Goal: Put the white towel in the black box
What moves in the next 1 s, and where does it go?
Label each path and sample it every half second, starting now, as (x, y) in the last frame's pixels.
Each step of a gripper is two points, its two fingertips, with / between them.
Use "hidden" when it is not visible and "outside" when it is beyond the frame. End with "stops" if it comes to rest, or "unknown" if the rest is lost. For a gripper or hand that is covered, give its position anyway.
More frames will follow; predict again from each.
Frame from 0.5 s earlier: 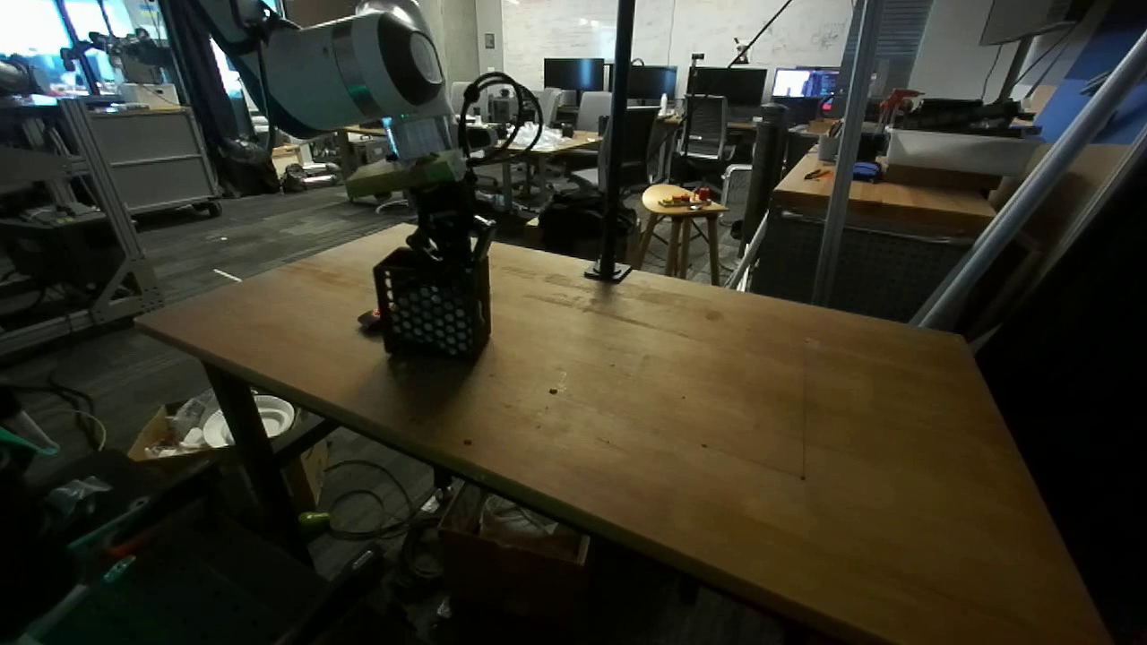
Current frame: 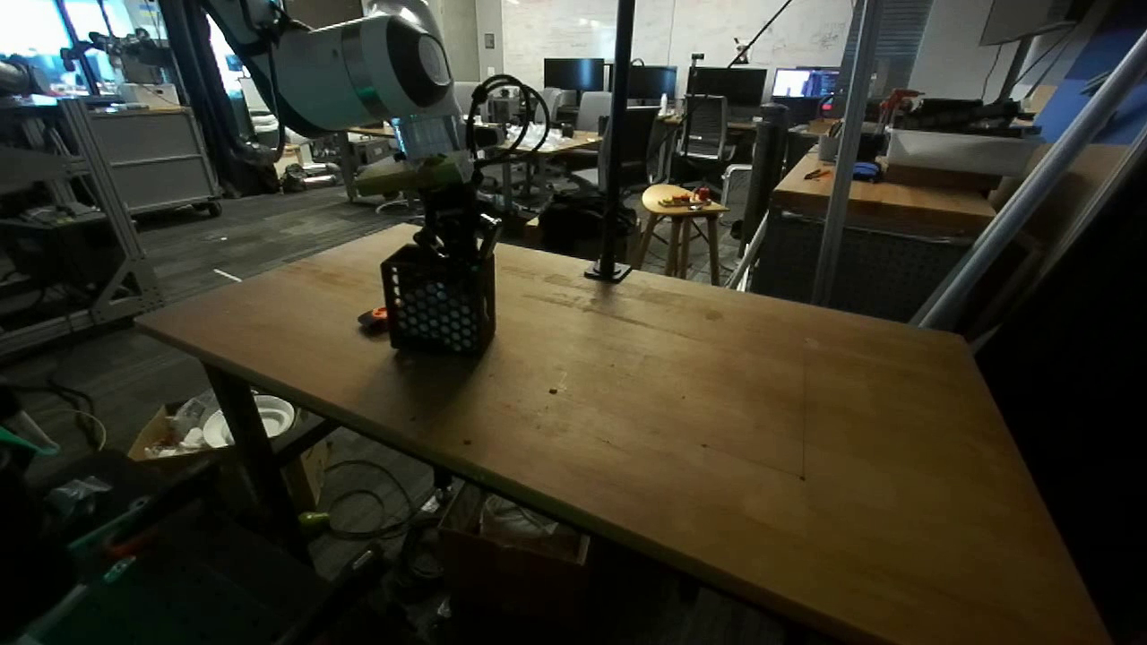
gripper: (477, 293)/(471, 293) (475, 284)/(469, 285) (481, 212)/(475, 213)

